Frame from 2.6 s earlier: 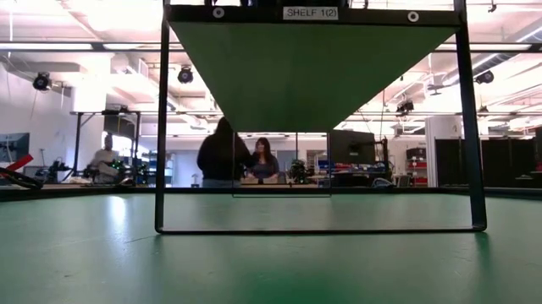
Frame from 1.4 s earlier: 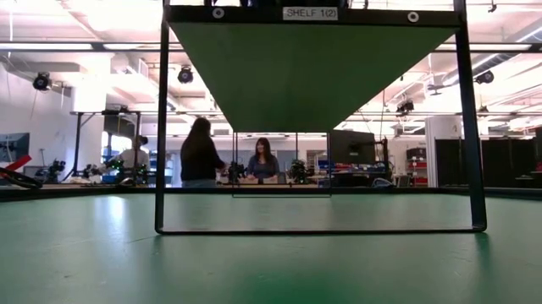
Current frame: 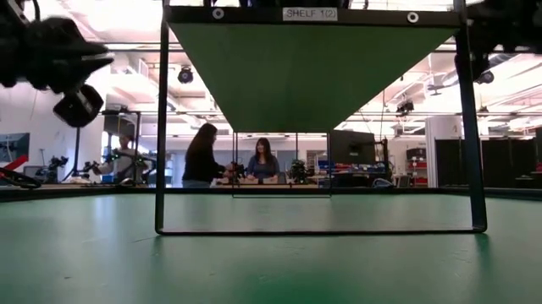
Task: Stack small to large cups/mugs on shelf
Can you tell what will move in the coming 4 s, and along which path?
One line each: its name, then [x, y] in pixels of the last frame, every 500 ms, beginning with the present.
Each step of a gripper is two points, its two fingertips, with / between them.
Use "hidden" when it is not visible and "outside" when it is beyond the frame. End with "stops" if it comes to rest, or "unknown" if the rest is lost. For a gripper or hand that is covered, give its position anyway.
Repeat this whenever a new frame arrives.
right gripper: [430, 29]/[437, 18] [429, 72]/[436, 60] [424, 79]/[431, 68] stops

